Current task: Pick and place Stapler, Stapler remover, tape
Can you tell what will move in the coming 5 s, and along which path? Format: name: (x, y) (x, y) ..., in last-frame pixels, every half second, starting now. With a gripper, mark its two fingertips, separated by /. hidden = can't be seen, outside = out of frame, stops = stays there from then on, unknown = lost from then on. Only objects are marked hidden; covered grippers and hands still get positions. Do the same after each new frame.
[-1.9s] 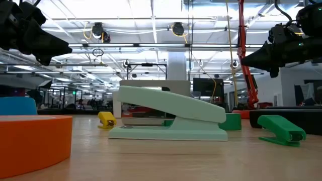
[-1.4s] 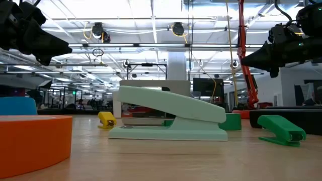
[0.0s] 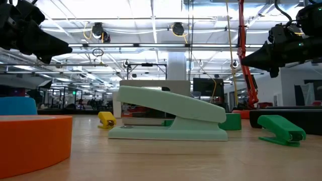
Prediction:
robot's right gripper: (242, 61)/(242, 63) (241, 59)/(242, 62) (244, 36)/(243, 40) (281, 43)/(280, 47) (306, 69)/(304, 74) (304, 76)/(297, 85) (314, 105)/(308, 113) (310, 108)/(306, 114) (316, 116)/(311, 121) (309, 115)/(306, 118) (307, 116)/(307, 116)

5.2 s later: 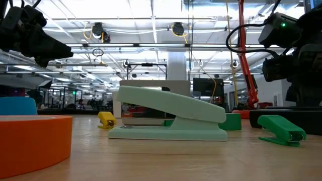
grey staple remover: hidden (303, 101) (237, 37) (225, 6) (203, 5) (176, 2) (170, 2) (169, 4) (169, 6) stops
robot's left gripper: (73, 54)/(71, 49) (75, 45)/(73, 40) (76, 26)/(74, 18) (75, 15)/(72, 7) (84, 16)/(82, 7) (108, 4)/outside outside outside outside outside (165, 2)/outside
robot's right gripper: (307, 116)/(307, 116) (293, 102)/(293, 102) (237, 43)/(237, 43) (223, 8)/(223, 8) (202, 9)/(202, 9) (175, 2)/(175, 2) outside (173, 4)/(173, 4) (172, 9)/(172, 9) (172, 12)/(172, 12) (172, 12)/(172, 12)

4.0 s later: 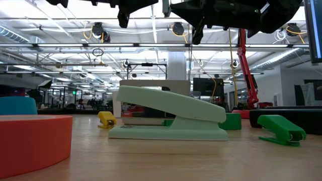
grey staple remover: (169, 6) (168, 7) (168, 8) (168, 9) (168, 8) (168, 7) (167, 6) (155, 37) (142, 64) (139, 77) hidden
robot's left gripper: outside outside (165, 2)/outside (165, 1)/outside outside outside outside (151, 31)/(151, 31) (140, 60)/(140, 60) (144, 78)/(144, 78) (145, 96)/(145, 96)
robot's right gripper: (172, 9)/(172, 9) (172, 12)/(172, 12) (172, 12)/(172, 12) (172, 12)/(172, 12) (172, 12)/(172, 12) (172, 11)/(172, 11) (172, 8)/(171, 14) (182, 15)/(180, 25) (203, 26)/(201, 37) (206, 27)/(205, 37) (207, 28)/(205, 37)

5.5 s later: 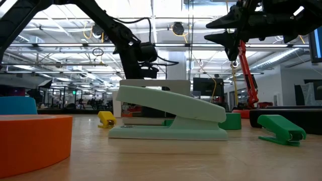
robot's left gripper: (142, 106)/(142, 106) (142, 106)/(143, 106) (142, 103)/(143, 105) (138, 80)/(140, 79) (109, 59)/(111, 57) (26, 73)/(34, 74) outside outside outside outside outside

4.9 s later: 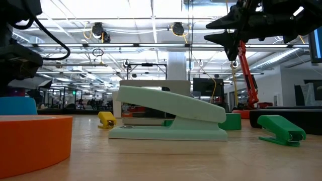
robot's left gripper: outside outside outside outside outside outside outside outside outside outside (55, 63)/(55, 63)

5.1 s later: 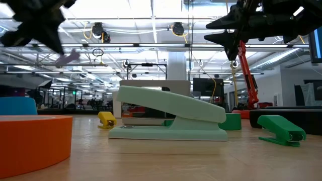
pink staple remover: (67, 58) (104, 56) (125, 70) hidden hidden hidden hidden hidden hidden hidden hidden
robot's left gripper: (67, 53)/(67, 53) (103, 51)/(103, 51) (127, 64)/(127, 64) (138, 84)/(138, 84) (139, 102)/(139, 102) (140, 105)/(140, 105) (141, 105)/(143, 105) (132, 72)/(135, 71) (119, 35)/(123, 32) (107, 21)/(111, 17) (93, 16)/(100, 10)
robot's right gripper: (207, 28)/(205, 37) (207, 31)/(205, 40) (224, 26)/(222, 35) (235, 24)/(232, 32) stops

